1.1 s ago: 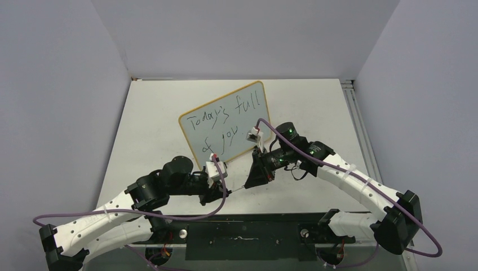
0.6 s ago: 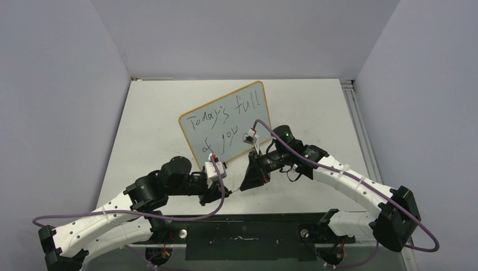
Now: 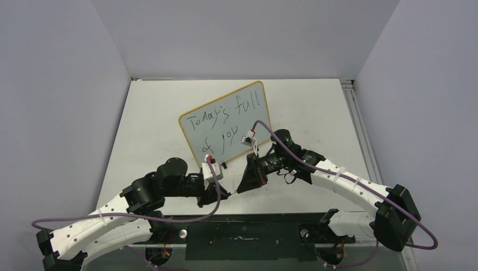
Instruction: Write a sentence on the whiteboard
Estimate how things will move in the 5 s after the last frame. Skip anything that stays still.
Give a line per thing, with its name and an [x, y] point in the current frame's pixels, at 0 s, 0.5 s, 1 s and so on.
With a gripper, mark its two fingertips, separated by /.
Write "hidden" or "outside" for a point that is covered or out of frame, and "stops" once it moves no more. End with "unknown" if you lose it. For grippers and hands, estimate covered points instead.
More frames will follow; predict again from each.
white marker pen: [241, 189] [241, 191] [241, 192] [242, 189] [247, 172] [246, 162] [246, 161] [247, 160] [248, 158] stops
black marker cap: [228, 195] [228, 197] [228, 198] [230, 192] [232, 171] [232, 161] [233, 159] [233, 158] [234, 156] [234, 153] [235, 151]
robot's left gripper: [228, 193]/[228, 196] [229, 195]/[229, 197] [229, 195]/[230, 198] [230, 173]/[235, 194] [216, 151]/[231, 163] [220, 149]/[230, 152] [227, 150]/[231, 151] [230, 150]/[232, 151] [233, 149]/[234, 150] [234, 146]/[235, 147] [236, 145]/[237, 145]
robot's right gripper: [237, 192]/[237, 190] [237, 193]/[237, 192] [236, 195]/[236, 194] [237, 194]/[237, 192] [244, 170]/[244, 168] [245, 163]/[245, 161] [246, 162]/[245, 160] [245, 161]/[245, 159] [246, 160]/[246, 158] [245, 157]/[245, 155] [246, 156]/[246, 154]

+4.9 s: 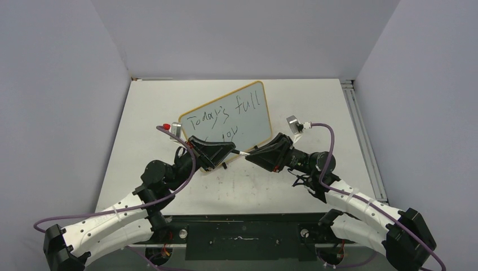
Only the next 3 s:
white marker pen: [249, 155] [250, 153] [252, 157] [255, 171] [258, 183] stops
black marker cap: [235, 151] [237, 150] [240, 152] [243, 165] [246, 177] stops
robot's left gripper: [236, 145]/[237, 145] [238, 143]/[238, 143] [221, 147]/[232, 150] [193, 139]/[209, 142] [165, 135]/[189, 137] [137, 143]/[163, 138] [130, 145]/[156, 137]
robot's right gripper: [246, 156]/[245, 154] [246, 155]/[246, 152] [252, 158]/[254, 157] [250, 178]/[253, 178] [254, 178]/[266, 177] [273, 149]/[294, 149] [291, 129]/[315, 129]

